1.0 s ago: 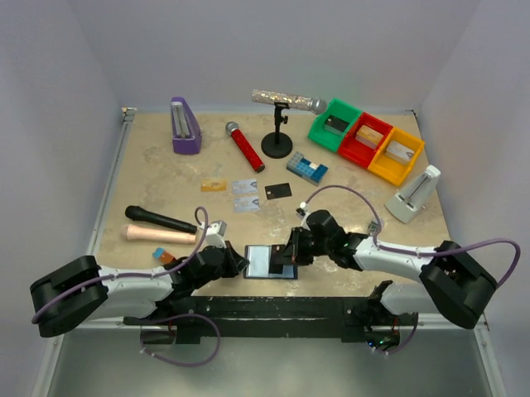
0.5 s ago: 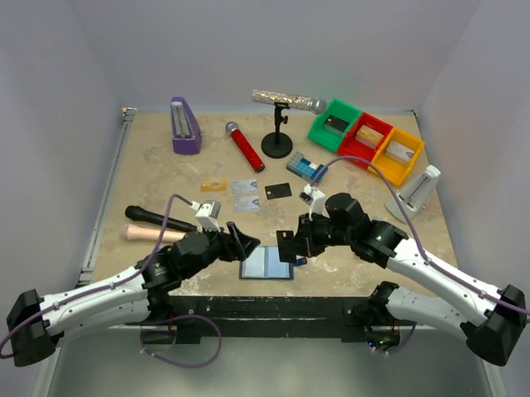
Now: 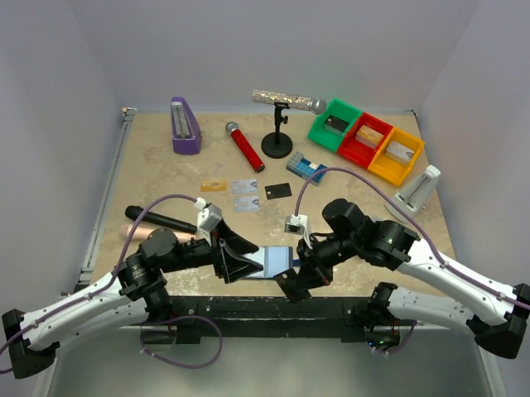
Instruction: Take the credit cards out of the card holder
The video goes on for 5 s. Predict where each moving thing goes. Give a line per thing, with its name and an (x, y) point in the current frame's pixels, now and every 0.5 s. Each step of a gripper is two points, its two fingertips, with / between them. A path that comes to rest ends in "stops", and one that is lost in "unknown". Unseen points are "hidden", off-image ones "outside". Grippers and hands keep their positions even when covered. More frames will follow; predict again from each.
black credit card: (292, 286) (287, 289) (287, 286) (279, 272) (261, 242) (259, 238) (259, 239) (270, 226) (277, 211) stops
robot's left gripper: (259, 249)/(263, 265) (272, 267)/(272, 280) (277, 278)/(276, 283) (265, 266)/(265, 266) (249, 242)/(249, 242) (247, 240)/(247, 240) (247, 240)/(247, 240) (237, 232)/(239, 238) (201, 235)/(220, 235) (197, 240)/(218, 240) (201, 239)/(223, 240)
robot's right gripper: (295, 289)/(295, 289) (289, 292)/(289, 292) (288, 290)/(288, 290) (293, 270)/(300, 256) (283, 251)/(292, 242) (273, 239)/(277, 234) (271, 239)/(271, 238) (281, 229)/(281, 229) (284, 208)/(284, 208) stops

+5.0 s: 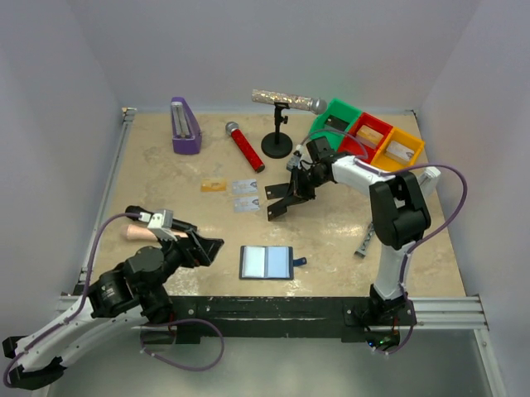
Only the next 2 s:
robot's left gripper: (201, 240)/(223, 240) (202, 241)/(224, 241) (202, 241)/(224, 241) (197, 244)/(219, 241) (188, 256)/(212, 247)
robot's right gripper: (283, 205)/(283, 205) (282, 204)/(284, 205) (286, 201)/(291, 203) (294, 196)/(302, 198) (302, 251)/(312, 246)

